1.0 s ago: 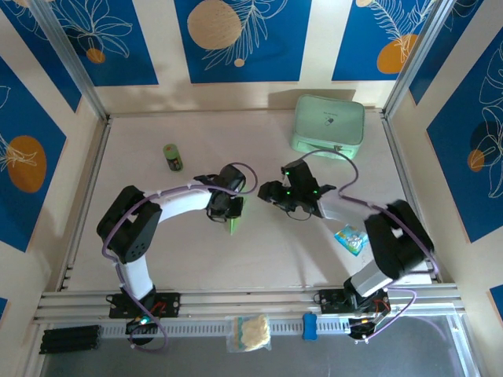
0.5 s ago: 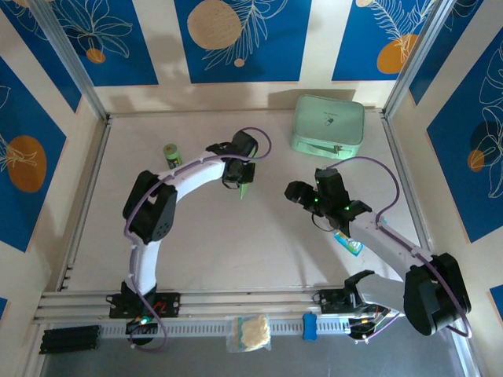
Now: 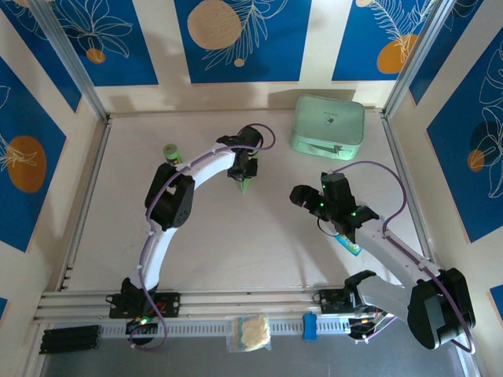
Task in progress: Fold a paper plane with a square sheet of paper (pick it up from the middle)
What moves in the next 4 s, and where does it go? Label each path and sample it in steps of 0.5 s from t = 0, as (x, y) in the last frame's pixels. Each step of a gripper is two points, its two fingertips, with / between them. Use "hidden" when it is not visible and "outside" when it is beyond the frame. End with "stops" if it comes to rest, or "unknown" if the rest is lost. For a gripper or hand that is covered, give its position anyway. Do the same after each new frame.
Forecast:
green folded paper plane: (248, 167) (248, 167) (248, 164) (247, 162) (246, 161) (244, 160) stops
robot's left gripper: (244, 174)/(246, 175) (241, 175)/(247, 175) (237, 174)/(248, 174) (236, 169)/(248, 169) (236, 168)/(247, 168) (233, 151)/(247, 149) (175, 149)/(204, 142) (128, 190)/(157, 184) (142, 184)/(169, 183)
robot's right gripper: (296, 194)/(313, 202) (298, 195)/(315, 203) (298, 195)/(315, 204) (298, 196)/(314, 205) (297, 196)/(314, 205) (299, 194)/(316, 203) (314, 160)/(342, 167) (337, 186)/(365, 194) (324, 177)/(351, 179)

